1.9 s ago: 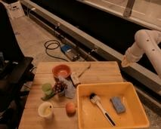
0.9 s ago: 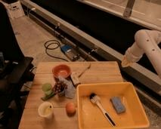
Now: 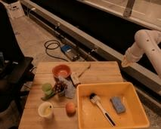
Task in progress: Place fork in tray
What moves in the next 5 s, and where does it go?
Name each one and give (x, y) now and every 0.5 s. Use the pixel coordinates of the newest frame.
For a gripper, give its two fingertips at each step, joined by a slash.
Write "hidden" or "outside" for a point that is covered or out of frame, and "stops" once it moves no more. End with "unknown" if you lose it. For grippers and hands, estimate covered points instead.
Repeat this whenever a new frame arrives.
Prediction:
robot's right gripper: (123, 68)/(122, 66) (117, 65)/(115, 63) (105, 65)/(104, 64) (108, 66)/(106, 63) (112, 69)/(103, 60) (98, 71)/(88, 60) (94, 71)/(84, 60) (92, 70)/(83, 59) (90, 70)/(80, 60) (90, 69)/(81, 60) (92, 71)/(83, 62)

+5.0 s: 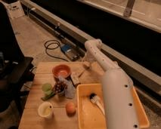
metal fork: (85, 71) (85, 71) (85, 71) (86, 69) (87, 65) (94, 66) (102, 70) (109, 77) (111, 87) (110, 90) (109, 93)
robot's right gripper: (92, 71)/(83, 62) (90, 70)/(84, 65) (87, 69)/(86, 68) (88, 67)/(87, 66) (90, 62)/(89, 61) (99, 62)/(98, 61) (108, 66)/(108, 66) (115, 76)/(114, 75) (117, 85)/(116, 84) (116, 94)/(110, 88) (116, 94)/(110, 88)

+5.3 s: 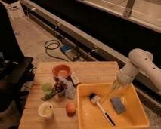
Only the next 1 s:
metal fork: (108, 95) (108, 95) (106, 99)
robot's right gripper: (116, 94)/(110, 88) (115, 93)/(111, 89) (119, 98)/(108, 85)

